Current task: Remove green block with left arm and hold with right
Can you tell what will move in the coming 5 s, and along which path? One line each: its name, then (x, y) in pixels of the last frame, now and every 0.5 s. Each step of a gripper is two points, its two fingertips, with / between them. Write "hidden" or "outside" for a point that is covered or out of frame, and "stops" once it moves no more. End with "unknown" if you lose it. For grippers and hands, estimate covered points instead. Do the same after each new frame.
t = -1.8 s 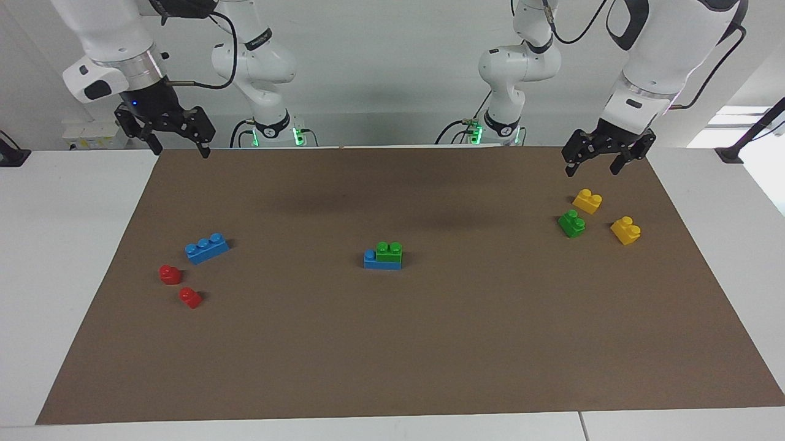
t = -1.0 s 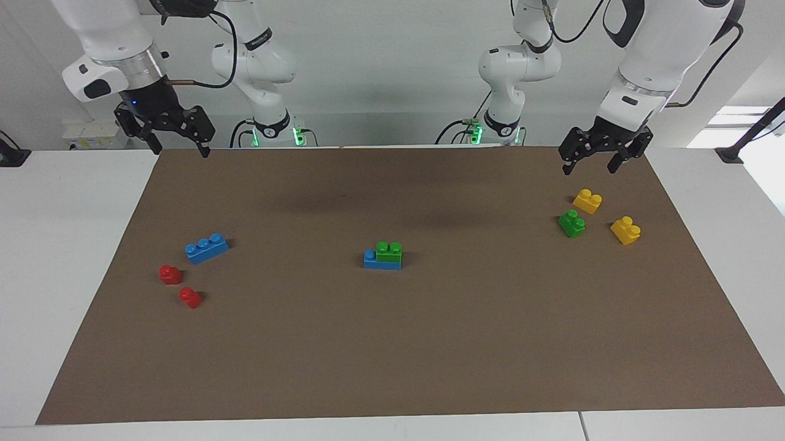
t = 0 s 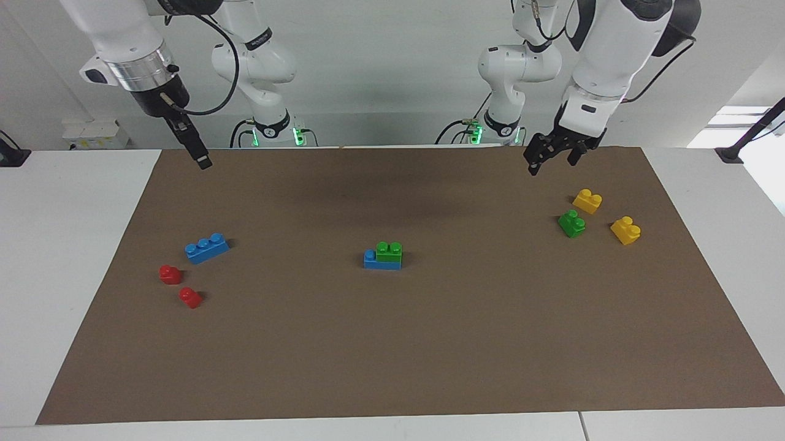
robot's left gripper: (535, 172)/(571, 163) (483, 177)/(503, 157) (456, 177)/(464, 152) (429, 176)/(434, 151) (414, 197)/(417, 172) (407, 210)/(408, 184) (404, 228)/(402, 200) (396, 249)/(392, 220) (396, 253)/(392, 224) (398, 258)/(393, 230) (398, 261)/(392, 233)
robot's right gripper: (190, 141)/(206, 166) (227, 142)/(230, 171) (253, 164)/(251, 196) (279, 193)/(274, 228) (307, 217)/(301, 251) (328, 225)/(325, 258) (341, 226)/(339, 257) (349, 229)/(347, 258) (360, 242)/(358, 270) (361, 245)/(360, 273) (368, 247)/(367, 275)

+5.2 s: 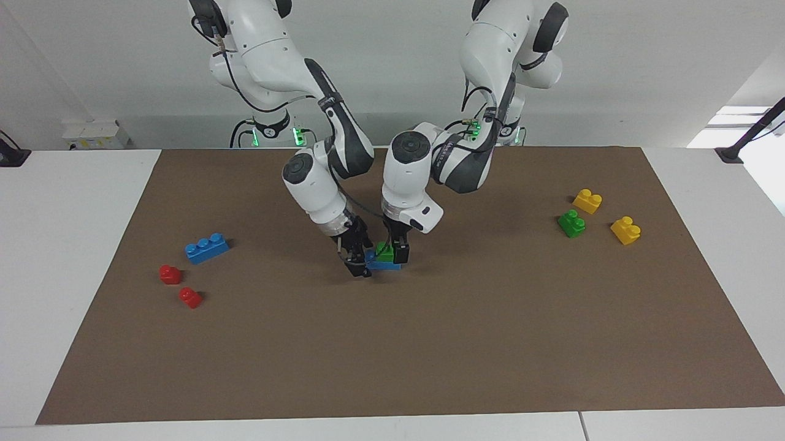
green block: (389, 252) (389, 252) (388, 256) (386, 259) (385, 260) (384, 261) (384, 259) (384, 249) (412, 223) (482, 234) (532, 242)
long blue block: (383, 260) (383, 261) (383, 266) (381, 269) (381, 271) (381, 272) (382, 272) (384, 271) (379, 273) (303, 272) (251, 269)
robot's left gripper: (398, 263)/(392, 234) (398, 264)/(392, 236) (398, 265)/(392, 236) (400, 267)/(393, 239) (401, 275)/(391, 248) (398, 272)/(394, 259) (398, 271)/(394, 260) (398, 260)/(394, 249) (422, 228)/(418, 218) (495, 244)/(493, 232) (553, 256)/(553, 244)
robot's right gripper: (370, 249)/(368, 276) (372, 252)/(370, 277) (369, 264)/(368, 274) (368, 267)/(367, 277) (368, 269)/(367, 279) (368, 270)/(367, 280) (368, 271)/(366, 280) (369, 270)/(368, 280) (368, 272)/(366, 282) (292, 273)/(290, 285) (230, 269)/(229, 281)

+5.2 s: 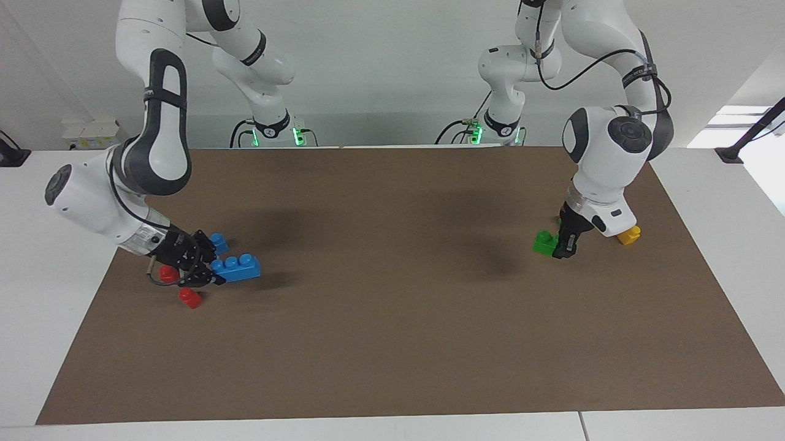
green block: (547, 244) (566, 247) (578, 250) (574, 259) (582, 260) stops
long blue block: (235, 268) (231, 276) (228, 285) (226, 285) (231, 282) stops
robot's left gripper: (558, 257)/(560, 245) (579, 261)/(581, 251) (590, 264)/(593, 255) (582, 272)/(586, 263) (592, 274)/(596, 265) (590, 278)/(598, 262) (596, 269)/(607, 247) (613, 251)/(631, 230) (608, 216)/(648, 208) (588, 188)/(630, 182) (587, 187)/(629, 181)
robot's right gripper: (225, 271)/(223, 282) (222, 279)/(220, 291) (218, 287)/(215, 298) (216, 286)/(214, 297) (222, 283)/(220, 294) (226, 279)/(223, 290) (220, 268)/(214, 294) (196, 252)/(189, 281) (164, 209)/(177, 233) (169, 150)/(211, 153) (163, 154)/(209, 152)

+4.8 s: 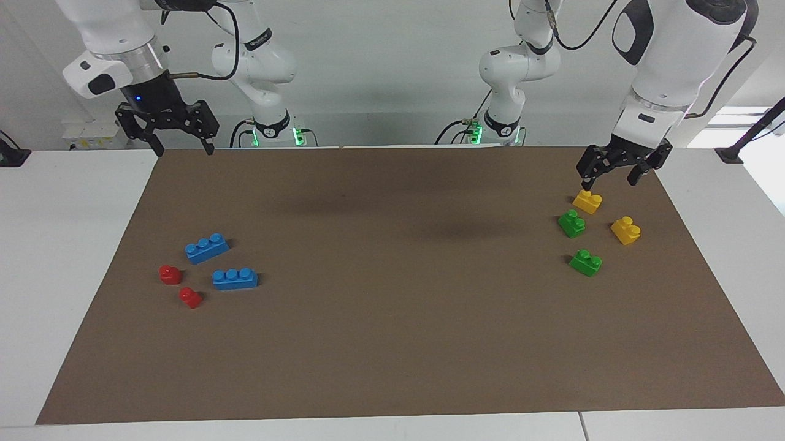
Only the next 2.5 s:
robot's left gripper: (589, 187)/(631, 182) (582, 182)/(624, 177) (579, 162)/(620, 156) (577, 162)/(617, 157) stops

